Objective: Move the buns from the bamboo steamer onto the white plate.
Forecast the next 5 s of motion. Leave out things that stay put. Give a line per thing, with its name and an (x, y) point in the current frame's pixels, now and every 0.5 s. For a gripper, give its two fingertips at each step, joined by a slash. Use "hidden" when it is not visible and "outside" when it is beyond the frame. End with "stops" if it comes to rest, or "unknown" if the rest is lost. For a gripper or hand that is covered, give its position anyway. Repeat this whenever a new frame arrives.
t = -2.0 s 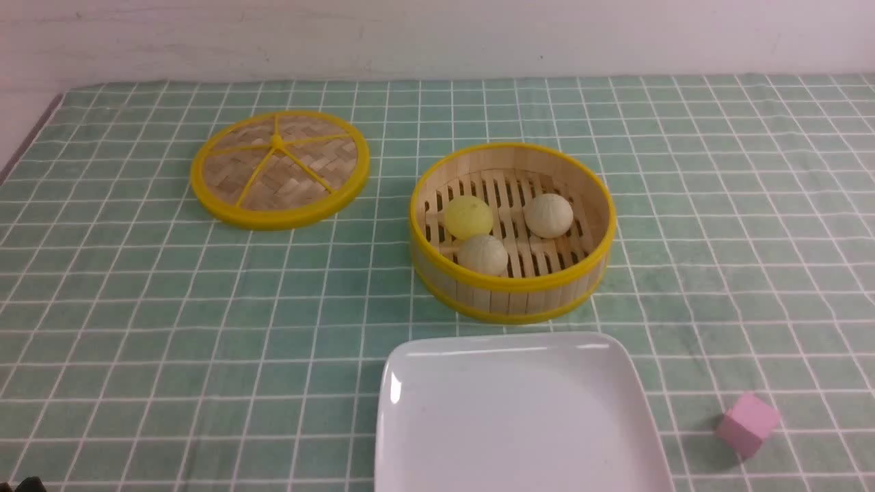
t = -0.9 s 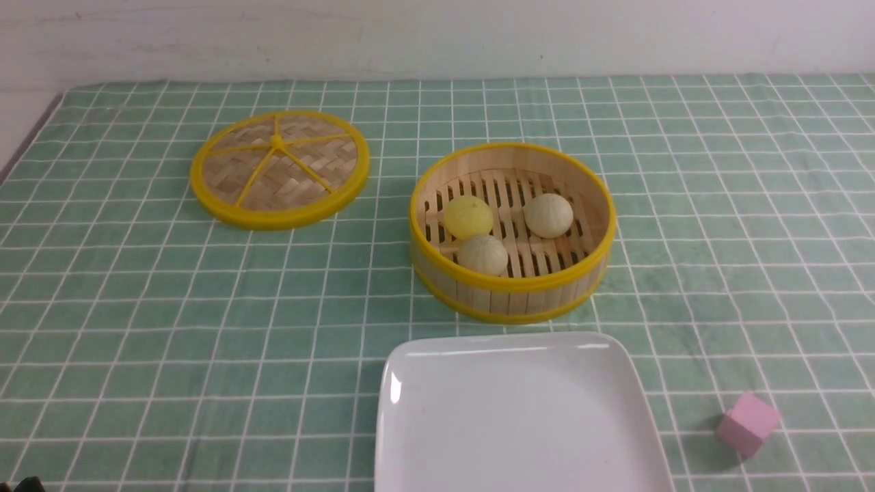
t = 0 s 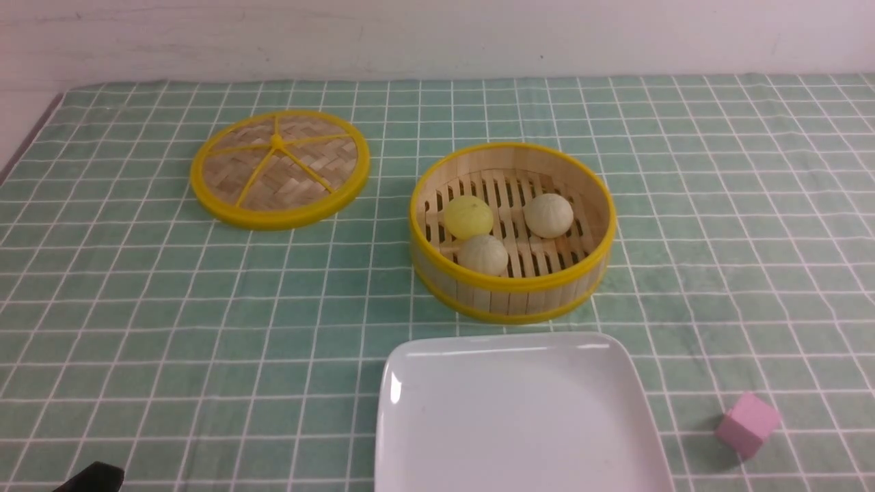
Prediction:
white bun: (548, 215) (548, 215) (548, 215) (548, 215) (561, 204) (591, 177) (590, 374) (596, 432) (589, 428) stops
white bun: (481, 257) (481, 257) (481, 257) (481, 257) (481, 257) (481, 257) (481, 257) (481, 257) (481, 257) (481, 257) (472, 209)
robot's left gripper: outside/(107, 476) (38, 412)/(38, 410) outside outside outside outside (178, 484)/(186, 481) (162, 463)/(173, 459) (212, 431)/(213, 430) (422, 280)/(427, 279) (461, 227)/(496, 228)
robot's right gripper: outside outside (822, 450)/(825, 450) (618, 280)/(628, 276) (541, 202)/(566, 193) (573, 179)/(576, 178) (590, 379)/(593, 377) (569, 393)/(609, 372) outside outside outside

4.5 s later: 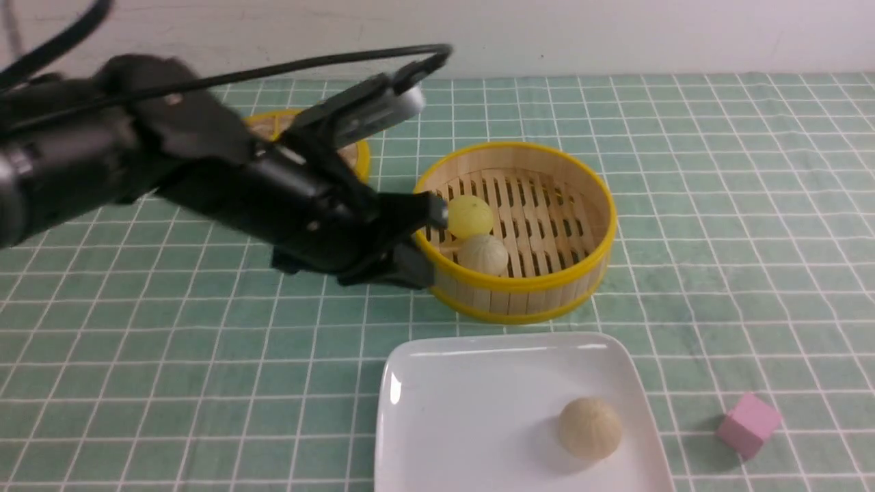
white bun: (481, 257) (472, 209) (462, 160) (456, 155) (465, 319) (469, 390) stops
yellow bun: (468, 217) (468, 217) (468, 217) (468, 217) (468, 217) (468, 217) (468, 217) (449, 246) (417, 294) (395, 346) (410, 415)
robot's left gripper: (422, 280)/(427, 279) (461, 227)/(496, 228) (486, 246)/(489, 246) (415, 142)/(417, 143) (454, 364)/(461, 365) (452, 279)/(490, 282) (471, 184)/(480, 184) (465, 215)/(474, 216) (421, 84)/(424, 84) (403, 381)/(406, 382) (430, 455)/(451, 455)

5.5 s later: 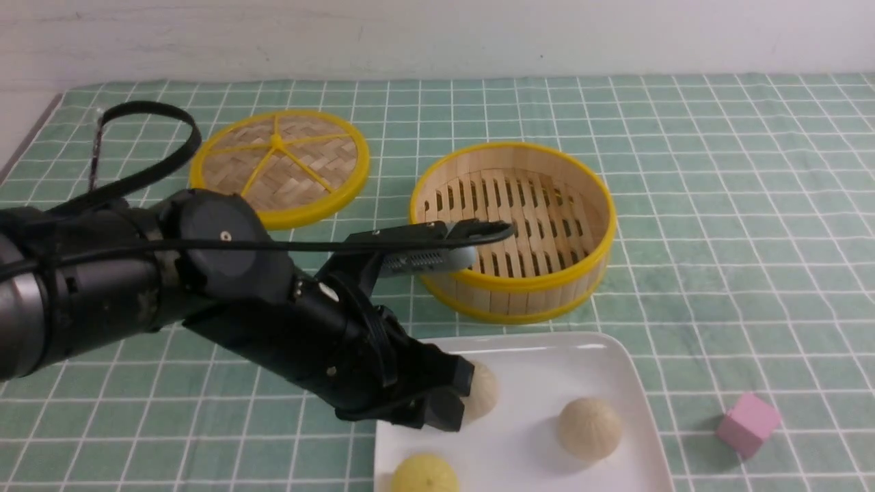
robot's left gripper: (428, 419)/(461, 421) (437, 415)/(437, 415) (432, 416)/(432, 416) (430, 416)/(433, 417) (416, 393)/(418, 394) (285, 344)/(288, 346) (201, 455)/(203, 456) (203, 397)/(207, 398) (180, 407)/(186, 410) (33, 456)/(42, 455) outside

